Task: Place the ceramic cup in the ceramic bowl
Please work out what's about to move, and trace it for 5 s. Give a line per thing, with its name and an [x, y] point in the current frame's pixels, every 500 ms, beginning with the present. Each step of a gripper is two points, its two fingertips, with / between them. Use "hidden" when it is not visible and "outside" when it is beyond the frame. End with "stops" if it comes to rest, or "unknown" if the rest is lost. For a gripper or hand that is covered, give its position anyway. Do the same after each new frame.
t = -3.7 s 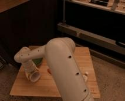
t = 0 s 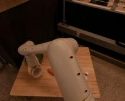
white ceramic cup: [36, 72] [37, 71] [38, 71] [40, 66] [43, 67] [46, 68] [50, 69] [53, 70] [56, 71] [59, 72] [63, 73]
robot's right gripper: [36, 71]/[37, 70] [35, 71]/[36, 71] [38, 70]/[39, 69] [39, 60]/[40, 60] [47, 54]/[48, 54] [61, 55]/[62, 54] [62, 54]/[69, 52] [63, 58]/[79, 55] [64, 59]/[80, 56] [66, 62]/[75, 60] [64, 64]/[78, 62]

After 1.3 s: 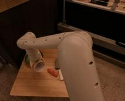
white ceramic cup: [39, 65] [42, 66] [45, 67] [48, 69] [52, 70] [55, 71] [58, 72] [61, 73] [65, 74] [68, 75] [71, 76]
robot's right gripper: [39, 64]/[40, 64] [42, 55]/[43, 55] [56, 54]/[57, 54] [63, 56]/[67, 55] [62, 55]/[74, 53] [64, 59]/[82, 56] [66, 60]/[76, 58] [65, 65]/[77, 63] [67, 62]/[79, 61] [65, 66]/[82, 64] [65, 67]/[82, 65]

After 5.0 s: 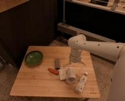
white ceramic cup: [71, 76] [72, 75] [72, 75] [73, 75] [73, 74] [74, 74] [74, 73] [75, 73] [75, 73] stops
white plastic bottle: [81, 83] [82, 84] [82, 84] [83, 84] [83, 84] [84, 84] [84, 85] [85, 85] stops
robot's right gripper: [65, 67]/[82, 65] [65, 69]/[82, 67] [65, 71]/[82, 68] [65, 72]/[81, 70] [65, 74]/[80, 72] [68, 74]/[78, 73] [69, 77]/[82, 76] [72, 76]/[78, 75] [75, 73]/[76, 73] [76, 69]/[76, 69] [75, 70]/[76, 70]

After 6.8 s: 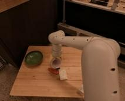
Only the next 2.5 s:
white ceramic cup: [56, 62] [52, 62] [45, 60] [40, 57] [42, 57] [44, 57]
robot's right gripper: [56, 61]/[57, 61] [51, 61]/[51, 61] [43, 61]/[44, 60] [40, 55]/[41, 55] [38, 57]/[45, 54] [37, 59]/[48, 53]

